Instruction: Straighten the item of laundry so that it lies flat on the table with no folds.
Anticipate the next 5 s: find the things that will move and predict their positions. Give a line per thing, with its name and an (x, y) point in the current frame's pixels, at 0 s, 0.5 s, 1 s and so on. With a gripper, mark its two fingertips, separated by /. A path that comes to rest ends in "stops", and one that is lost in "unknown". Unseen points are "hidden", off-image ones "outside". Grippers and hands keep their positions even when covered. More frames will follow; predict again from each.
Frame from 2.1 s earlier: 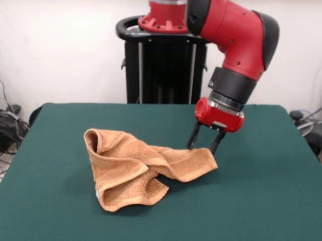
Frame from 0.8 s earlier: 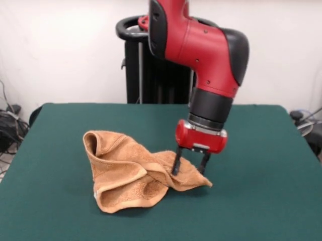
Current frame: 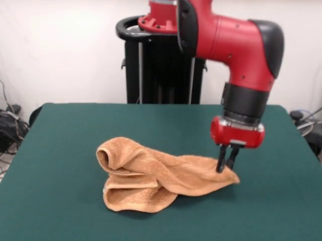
orange towel: (156, 175) (167, 167) (174, 146) (154, 113) (164, 109) (198, 106) (216, 72) (156, 53) (97, 63) (80, 99) (96, 127)
gripper: (226, 168)/(226, 168) (224, 115)/(224, 115) (192, 67)/(192, 67) (148, 40)/(148, 40) (189, 48)/(189, 48) (217, 38)/(217, 38) outside outside outside (92, 30)/(92, 30) (132, 62)/(132, 62)

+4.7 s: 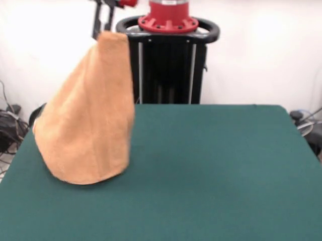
orange towel: (90, 120) (102, 130) (136, 137) (165, 139) (177, 138) (176, 139) (182, 135) (186, 133) stops
gripper: (107, 43)/(107, 43) (141, 66)/(141, 66) (196, 90)/(196, 90) (223, 95)/(223, 95) (235, 96)/(235, 96) (230, 99)/(230, 99) (236, 91)/(236, 91) (241, 88)/(241, 88) (236, 82)/(236, 82) (236, 81)/(236, 81) (230, 84)/(230, 84)

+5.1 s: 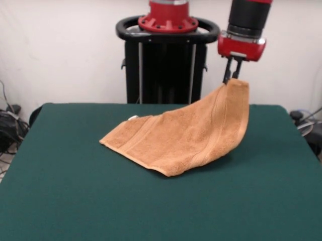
orange towel: (185, 133) (179, 132) (178, 134) (177, 135) (183, 137) (192, 131) stops
gripper: (230, 82)/(230, 82) (207, 74)/(207, 74) (199, 85)/(199, 85) (195, 87)/(195, 87) (223, 91)/(223, 91) (244, 94)/(244, 94) (249, 109)/(245, 108) (250, 109)/(238, 104) (242, 95)/(228, 89) (220, 107)/(207, 99) (207, 114)/(193, 106)

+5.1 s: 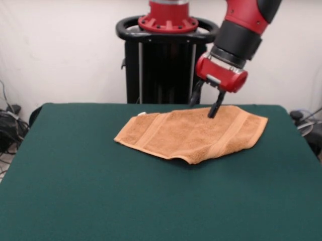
gripper: (205, 115)/(192, 107) (191, 132)/(178, 123) (207, 135)/(194, 126) (224, 130)/(212, 121) (227, 152)/(216, 141) (222, 148)/(212, 137) (223, 112)/(215, 100) (213, 132)/(204, 120) (209, 150)/(198, 139) (211, 150)/(201, 138) (208, 153)/(199, 141)

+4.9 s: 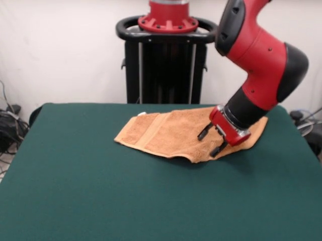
orange towel: (193, 134) (193, 134) (193, 134) (193, 134) (194, 136) (191, 145) (189, 149) (190, 150) (199, 153) (209, 163) (220, 171)
gripper: (208, 153)/(199, 141) (208, 153)/(199, 141) (208, 153)/(199, 141) (207, 151)/(206, 150) (207, 153)/(207, 153) (200, 170)/(200, 170) (200, 175)/(200, 175) (203, 174)/(203, 174) (221, 175)/(221, 175) (244, 182)/(244, 182) (270, 186)/(270, 186)

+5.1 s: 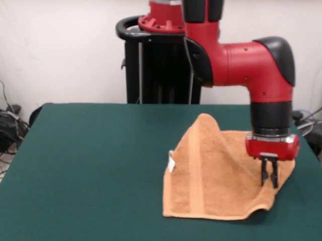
orange towel: (222, 172) (252, 173) (264, 172) (261, 172) (259, 172) (260, 173) (275, 175) (287, 177) stops
gripper: (277, 186)/(277, 186) (312, 181)/(312, 181) (317, 167)/(317, 167) (310, 164)/(310, 164) (301, 169)/(301, 169) (305, 176)/(305, 176) outside outside outside outside (298, 127)/(280, 119)

